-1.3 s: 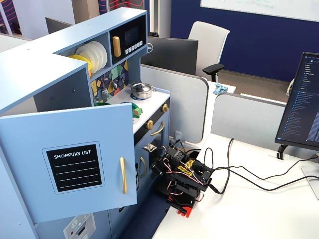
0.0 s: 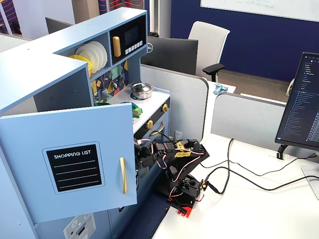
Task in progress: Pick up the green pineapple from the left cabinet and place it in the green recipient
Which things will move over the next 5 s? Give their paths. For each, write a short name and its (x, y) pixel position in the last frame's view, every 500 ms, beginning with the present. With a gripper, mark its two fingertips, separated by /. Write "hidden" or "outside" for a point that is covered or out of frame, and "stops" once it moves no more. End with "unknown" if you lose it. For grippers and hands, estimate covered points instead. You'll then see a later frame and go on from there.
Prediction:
black robot gripper: (120, 165)/(121, 168) (104, 159)/(106, 169) (92, 159)/(94, 170) (85, 158)/(87, 170) (82, 159)/(83, 168) (89, 156)/(90, 164) (99, 152)/(100, 160) (109, 147)/(110, 155) (110, 129)/(109, 135) (111, 110)/(108, 116) (106, 103)/(102, 108)

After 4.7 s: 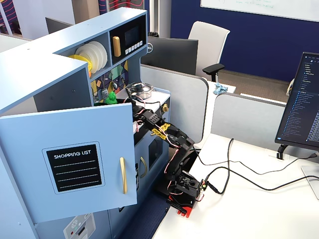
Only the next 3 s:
green toy pineapple: (111, 102) (102, 103) hidden hidden hidden hidden hidden
black robot gripper: (111, 102)/(107, 108) (102, 103)/(99, 109) (99, 101)/(98, 110) (115, 108)/(113, 118) (131, 149)/(131, 152) (141, 176)/(142, 178) (151, 177)/(152, 179)

